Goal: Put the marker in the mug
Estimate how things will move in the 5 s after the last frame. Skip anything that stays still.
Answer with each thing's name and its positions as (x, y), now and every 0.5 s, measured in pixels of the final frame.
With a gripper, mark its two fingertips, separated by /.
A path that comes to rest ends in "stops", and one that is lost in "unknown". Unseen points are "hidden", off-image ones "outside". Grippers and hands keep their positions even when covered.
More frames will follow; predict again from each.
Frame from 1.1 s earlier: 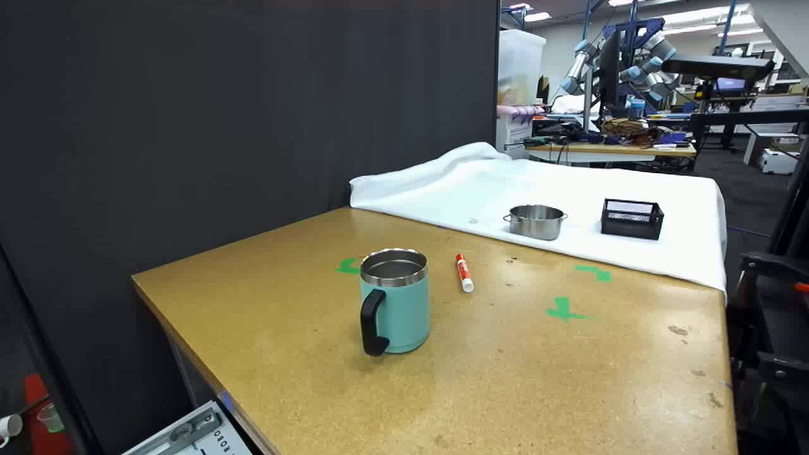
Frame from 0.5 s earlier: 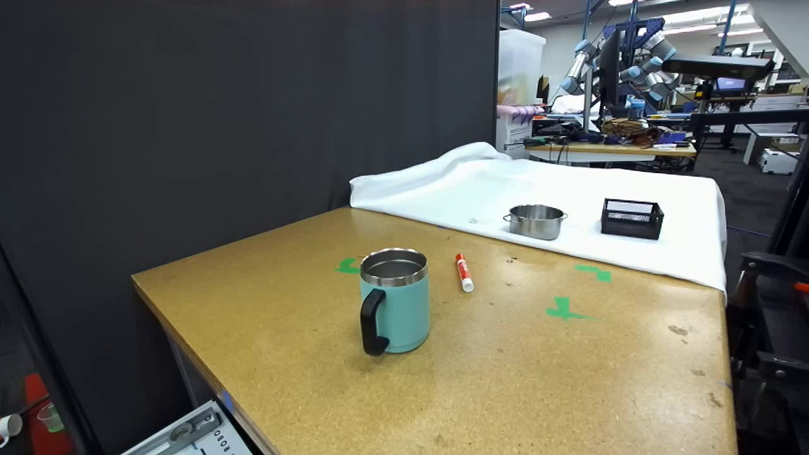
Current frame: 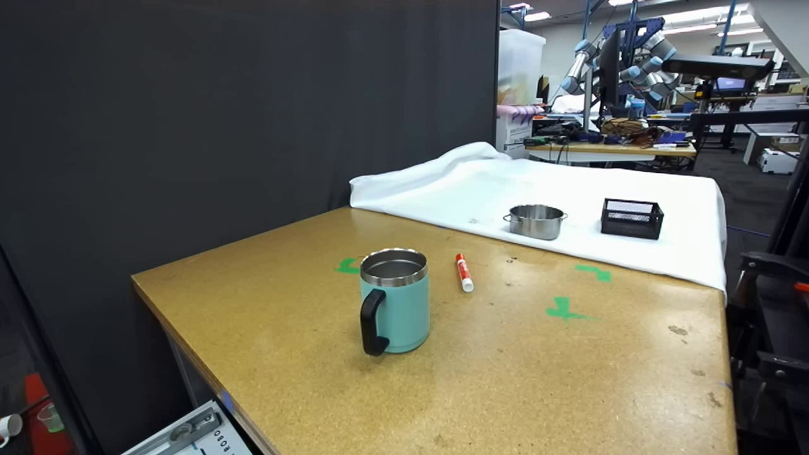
red and white marker: (464, 273) (464, 273) (464, 273) (464, 273) (464, 273) (464, 273) (464, 273) (464, 273) (464, 273) (459, 272) (455, 240)
gripper: outside (520, 62)/(462, 46) (519, 132)/(465, 131) (506, 185)/(455, 185) (496, 224)/(447, 223) (494, 226)/(445, 225) (497, 240)/(450, 240) (486, 255)/(442, 251) (474, 263)/(443, 260) (463, 262)/(454, 261) (464, 236)/(454, 236)

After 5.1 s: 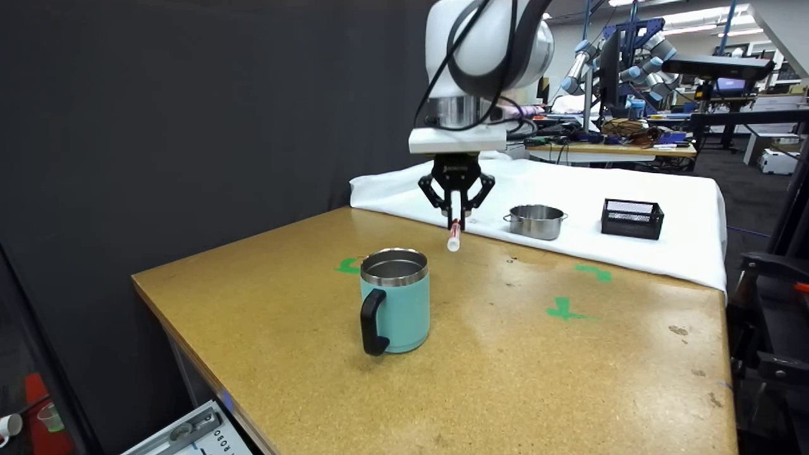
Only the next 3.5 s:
red and white marker: (455, 235) (433, 195) (420, 201) (409, 212) (413, 238) (406, 245) (396, 281) (400, 282)
gripper: (463, 228)/(453, 227) (443, 183)/(433, 182) (425, 186)/(414, 184) (420, 191)/(408, 188) (423, 216)/(412, 214) (416, 216)/(401, 211) (435, 229)/(389, 217) (473, 237)/(416, 233)

